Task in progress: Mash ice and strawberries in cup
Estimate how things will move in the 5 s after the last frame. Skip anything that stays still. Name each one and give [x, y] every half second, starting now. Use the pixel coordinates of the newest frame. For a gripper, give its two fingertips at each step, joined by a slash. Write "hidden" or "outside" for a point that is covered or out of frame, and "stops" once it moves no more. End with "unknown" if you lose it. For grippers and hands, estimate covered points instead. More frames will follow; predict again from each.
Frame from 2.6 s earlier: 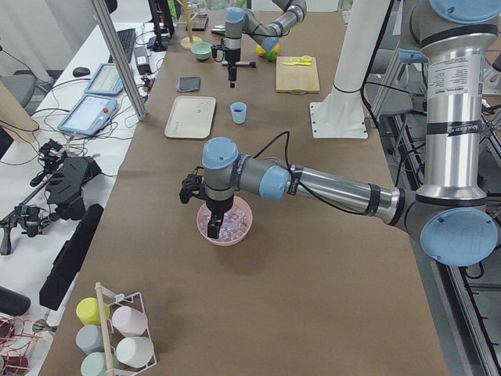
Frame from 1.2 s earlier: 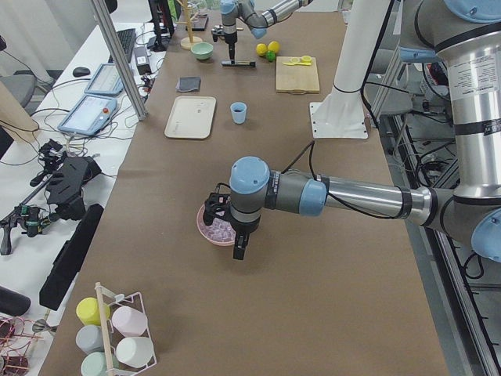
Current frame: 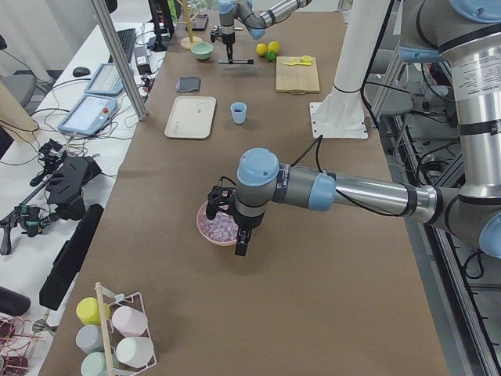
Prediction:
steel muddler with black tip: [236, 62] [234, 52] [235, 57] [238, 65] [239, 71] [238, 77] [237, 82] [236, 86] [236, 89] stops
robot's left gripper: [240, 252]/[246, 225] [241, 255]/[246, 228] [244, 261]/[248, 233] [246, 266]/[249, 237] [246, 268]/[249, 240] stops
robot's right gripper: [231, 64]/[231, 61] [227, 52]/[227, 50] [227, 54]/[226, 53] [236, 65]/[234, 64] [233, 65]/[231, 64] [230, 68]/[228, 66] [232, 77]/[230, 74] [231, 83]/[230, 80] [231, 86]/[230, 83] stops

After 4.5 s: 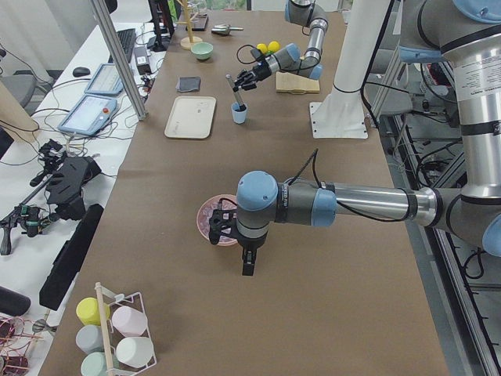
steel muddler with black tip: [236, 92] [233, 92] [234, 84] [233, 88] [233, 92] [232, 94] [226, 81] [221, 68] [216, 55] [222, 56] [229, 57]
robot's right gripper: [231, 89]/[230, 86] [229, 89]/[227, 86] [229, 80]/[227, 77] [229, 86]/[227, 83] [229, 92]/[226, 88] [229, 92]/[227, 89] [226, 81]/[224, 78] [214, 66]/[212, 63] [211, 53]/[210, 51] [222, 57]/[222, 54] [226, 59]/[226, 57]

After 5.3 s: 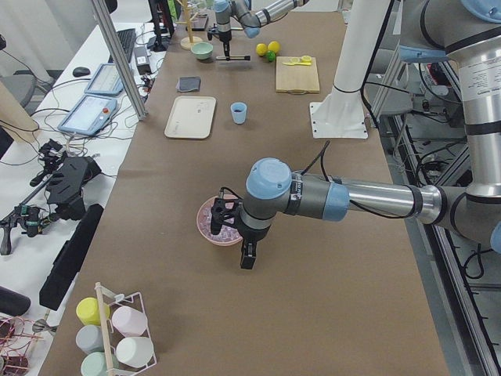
robot's left gripper: [243, 264]/[246, 235] [243, 260]/[246, 231] [242, 260]/[245, 231] [232, 263]/[234, 234] [219, 288]/[222, 257] [220, 294]/[223, 263] [226, 299]/[229, 267] [231, 301]/[235, 269] [233, 298]/[236, 267] [231, 293]/[235, 261] [230, 290]/[234, 260]
robot's right gripper: [229, 60]/[229, 58] [232, 60]/[232, 58] [230, 53]/[231, 48] [231, 28]/[233, 23] [237, 15]/[239, 11] [241, 7]/[242, 3] [246, 2]/outside stops

